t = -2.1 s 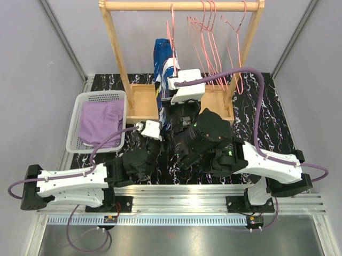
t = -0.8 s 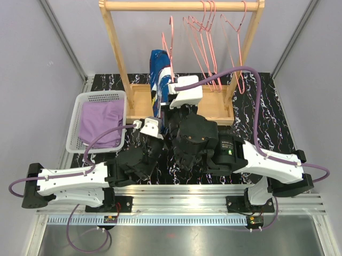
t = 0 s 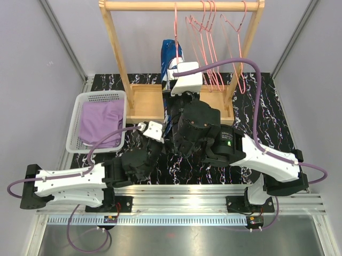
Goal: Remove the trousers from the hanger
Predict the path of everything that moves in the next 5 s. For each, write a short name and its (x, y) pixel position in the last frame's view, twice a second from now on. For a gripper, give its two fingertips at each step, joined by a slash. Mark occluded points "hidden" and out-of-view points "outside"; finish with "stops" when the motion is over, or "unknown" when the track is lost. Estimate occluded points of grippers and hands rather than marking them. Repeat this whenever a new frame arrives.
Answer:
blue patterned trousers: (171, 89) (167, 91) (163, 95) (160, 99) (158, 102) (154, 104) (149, 104) (140, 97) (138, 94) (134, 91) (131, 98)
pink wire hanger: (177, 59) (173, 63) (169, 68) (166, 75) (166, 82) (169, 92) (171, 99) (168, 95) (164, 96) (161, 101) (164, 103)
robot's left gripper: (158, 123)/(178, 130) (156, 119)/(175, 124) (152, 112)/(171, 115) (155, 105)/(172, 109) (165, 106)/(166, 106) (159, 108)/(160, 108) (155, 107)/(156, 107) (151, 104)/(152, 105) (149, 105)/(149, 105) (148, 104)/(149, 104) (138, 104)/(139, 104)
robot's right gripper: (178, 84)/(178, 84) (174, 87)/(174, 87) (172, 89)/(172, 89) (168, 95)/(168, 95) (168, 98)/(168, 98) (175, 110)/(175, 110) (174, 113)/(174, 113) (173, 117)/(173, 117) (173, 114)/(173, 114) (171, 126)/(172, 126) (180, 120)/(181, 120)

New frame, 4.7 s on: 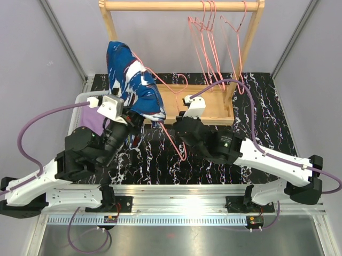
blue patterned trousers: (134, 91) (128, 104) (128, 107) (143, 120) (147, 123) (146, 120) (147, 113) (146, 113) (146, 115) (144, 116) (142, 122)
pink wire hanger: (162, 103) (166, 103) (167, 92) (164, 98) (157, 106) (156, 101) (151, 96) (152, 94) (153, 94) (153, 95) (151, 101)
robot's left gripper: (145, 103)/(146, 103) (136, 106)/(136, 106) (133, 105)/(134, 105) (148, 115)/(149, 116) (151, 117)/(152, 117) (155, 121)/(162, 124) (159, 116)/(160, 117) (159, 116)/(161, 117) (160, 120)/(161, 121) (155, 121)/(157, 122) (146, 117)/(146, 118)
robot's right gripper: (177, 124)/(177, 124) (185, 114)/(185, 114) (183, 102)/(183, 102) (170, 109)/(170, 109) (156, 118)/(156, 118) (158, 110)/(158, 109) (157, 107)/(157, 107) (160, 104)/(160, 104) (160, 104)/(160, 103) (160, 104)/(160, 104) (159, 109)/(159, 109)

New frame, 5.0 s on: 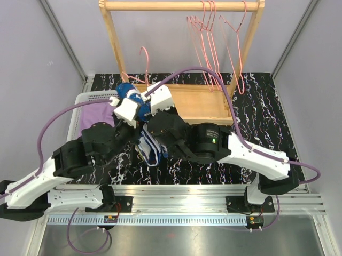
blue patterned trousers: (142, 123) (135, 110) (116, 102) (83, 106) (60, 121) (83, 124) (95, 123) (99, 122) stops
pink wire hanger: (151, 101) (154, 111) (162, 122) (175, 117) (179, 109) (183, 106) (195, 105) (205, 102) (200, 107) (195, 103) (189, 105)
robot's left gripper: (144, 117)/(145, 117) (131, 97)/(132, 98) (106, 82)/(107, 82) (78, 88)/(79, 88) (71, 109)/(72, 109) (92, 113)/(92, 114) (96, 112)/(96, 113) (107, 110)/(108, 110) (99, 104)/(116, 111) (96, 106)/(116, 101) (100, 123)/(115, 114)
robot's right gripper: (160, 110)/(160, 110) (162, 121)/(162, 121) (170, 134)/(170, 134) (182, 128)/(182, 128) (185, 120)/(185, 120) (189, 117)/(189, 117) (208, 117)/(208, 117) (214, 114)/(214, 114) (208, 119)/(208, 119) (201, 113)/(201, 113) (196, 114)/(196, 114)

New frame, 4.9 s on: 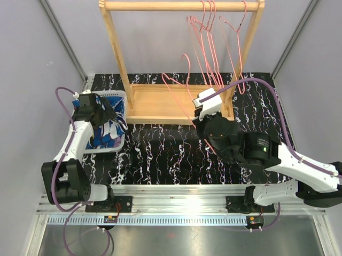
pink wire hanger: (190, 105) (181, 105) (180, 105) (184, 98) (181, 73) (188, 43) (200, 44) (218, 47) (210, 43) (217, 43) (213, 48)
pink wire hanger: (202, 47) (202, 47) (202, 47) (202, 47) (202, 47) (202, 47) (205, 47) (224, 47) (216, 43) (223, 43) (219, 48)
pink wire hanger: (207, 46) (207, 46) (207, 46) (207, 46) (207, 46) (208, 46) (209, 46) (226, 46) (219, 43) (225, 43) (221, 48)
pink wire hanger: (211, 46) (211, 46) (211, 46) (211, 46) (211, 46) (211, 46) (212, 46) (228, 46) (221, 43) (228, 43) (223, 48)
robot's left gripper: (99, 124)/(114, 115) (105, 120)/(120, 113) (107, 122)/(121, 118) (99, 115)/(117, 111) (83, 111)/(104, 105) (85, 141)/(107, 136) (89, 144)/(111, 142) (84, 147)/(106, 143) (79, 148)/(102, 143) (70, 148)/(94, 142) (61, 152)/(86, 145)
robot's right gripper: (197, 114)/(197, 114) (189, 115)/(189, 115) (188, 116)/(188, 116) (192, 110)/(192, 110) (189, 89)/(189, 89) (191, 58)/(191, 58) (198, 59)/(198, 59) (218, 61)/(218, 61) (209, 70)/(224, 70) (222, 82)/(246, 80) (254, 118)/(280, 120)

